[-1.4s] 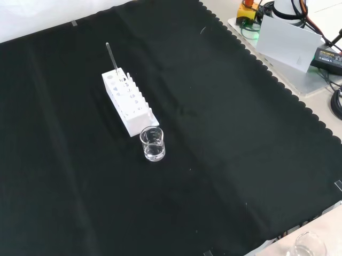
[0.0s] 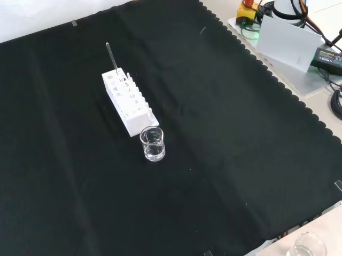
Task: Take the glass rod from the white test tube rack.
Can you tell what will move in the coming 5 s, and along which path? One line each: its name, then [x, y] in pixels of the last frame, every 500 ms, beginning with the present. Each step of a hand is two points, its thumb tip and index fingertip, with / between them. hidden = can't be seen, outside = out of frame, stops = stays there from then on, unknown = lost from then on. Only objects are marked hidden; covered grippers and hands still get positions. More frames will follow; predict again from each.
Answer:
white robot hand: outside outside outside outside outside outside [106, 28]/[73, 25] [107, 36]/[77, 36] [111, 41]/[83, 42] [115, 46]/[92, 48] [115, 48]/[95, 51]

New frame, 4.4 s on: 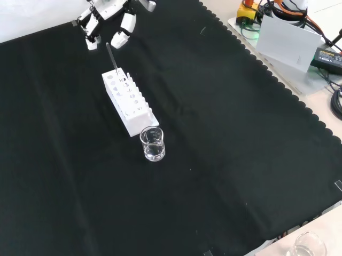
glass rod: [116, 70] [116, 70] [116, 70] [116, 70] [116, 70] [116, 70] [117, 67] [115, 60] [114, 53] [106, 43] [111, 36]
white robot hand: [114, 46]/[92, 48] [115, 48]/[95, 50] [116, 50]/[98, 52] [116, 52]/[100, 54] [115, 51]/[101, 54] [114, 51]/[102, 54] [114, 49]/[106, 49] [114, 42]/[105, 43] [114, 34]/[103, 33] [116, 20]/[105, 18] [122, 9]/[111, 7]

